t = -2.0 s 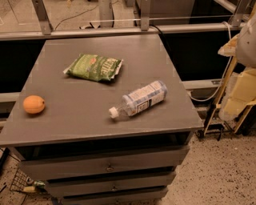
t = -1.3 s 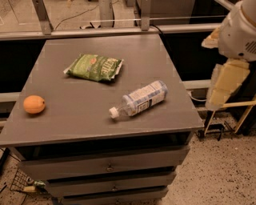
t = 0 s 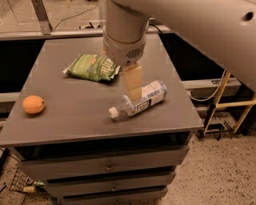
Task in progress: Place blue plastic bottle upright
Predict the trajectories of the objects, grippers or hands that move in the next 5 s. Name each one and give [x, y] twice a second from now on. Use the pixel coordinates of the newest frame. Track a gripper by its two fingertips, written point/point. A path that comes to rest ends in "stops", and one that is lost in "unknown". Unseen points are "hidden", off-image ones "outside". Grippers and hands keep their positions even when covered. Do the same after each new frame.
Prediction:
clear plastic bottle with blue label: [140, 100] [140, 100] [140, 99] [139, 95] [140, 95] [143, 83] [149, 71] [145, 61] [142, 52] [138, 47] [133, 49]
robot gripper: [137, 102]/[104, 53] [140, 110]/[115, 70] [141, 111]/[123, 81] [139, 107]/[132, 88] [140, 106]/[133, 88] [143, 95]/[136, 77] [148, 82]/[140, 62] [143, 71]/[138, 53] [138, 61]/[136, 43] [132, 56]/[134, 38] [127, 58]/[131, 40]

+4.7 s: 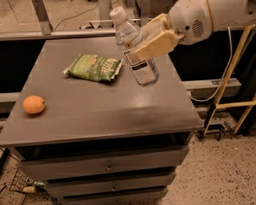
clear plastic bottle with blue label: [136, 49] [131, 49] [131, 50] [132, 54] [134, 61] [135, 69] [134, 76] [133, 80] stops
robot gripper: [130, 58]/[132, 39] [126, 58]/[130, 40] [125, 59]/[130, 41] [127, 62]/[133, 45] [129, 69]/[134, 53] [129, 76]/[135, 60] [128, 82]/[135, 67] [126, 86]/[134, 72] [126, 87]/[133, 73] [126, 88]/[133, 73] [125, 90]/[137, 72]

